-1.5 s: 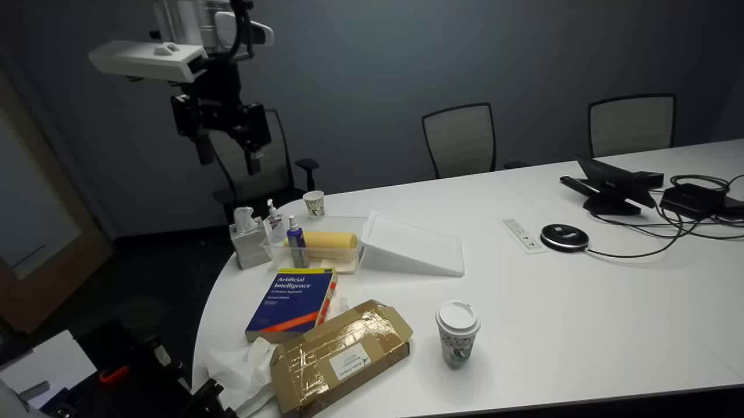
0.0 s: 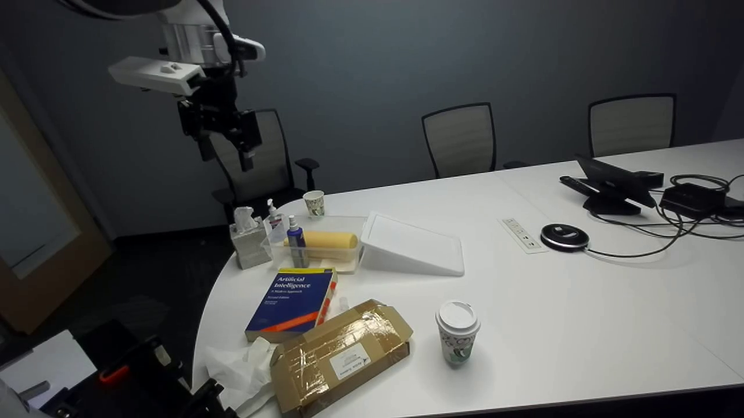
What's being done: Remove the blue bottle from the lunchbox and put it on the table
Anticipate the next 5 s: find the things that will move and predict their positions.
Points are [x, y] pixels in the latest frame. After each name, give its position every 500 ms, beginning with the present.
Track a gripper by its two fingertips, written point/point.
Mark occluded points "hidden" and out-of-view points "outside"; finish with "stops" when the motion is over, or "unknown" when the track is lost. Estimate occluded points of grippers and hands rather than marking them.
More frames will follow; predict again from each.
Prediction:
blue spray bottle: [298, 245] [298, 245] [298, 245] [298, 245] [298, 245] [298, 245] [298, 245] [298, 245] [302, 239] [322, 211] [344, 215]
gripper: [248, 169]/[212, 160] [261, 177]/[237, 168] [284, 196]/[264, 189] [282, 208]/[262, 203] [288, 223]/[269, 218] [303, 227]/[284, 222] [304, 229]/[293, 226] [302, 228]/[297, 227] [305, 224]/[300, 222] [326, 193]/[320, 191] [349, 193]/[345, 189]

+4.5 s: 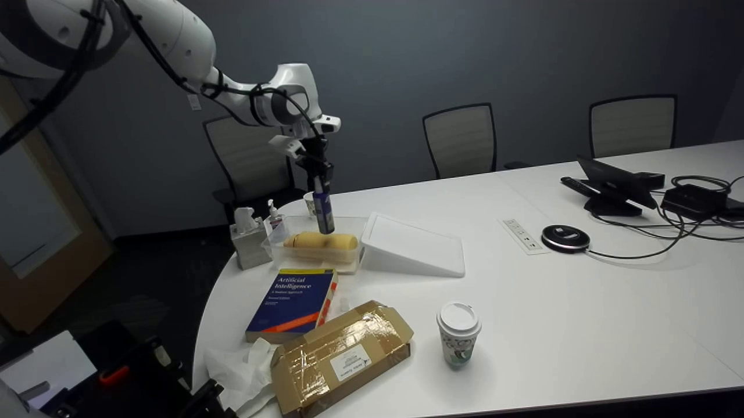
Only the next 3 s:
blue spray bottle: [323, 209] [345, 216] [349, 240] [351, 265] [356, 273] stops
gripper: [328, 191]/[323, 188] [350, 195]/[346, 192] [359, 225]/[356, 221] [355, 248]/[353, 243] [360, 255]/[358, 249] [360, 259]/[357, 244] [349, 237]/[345, 219]

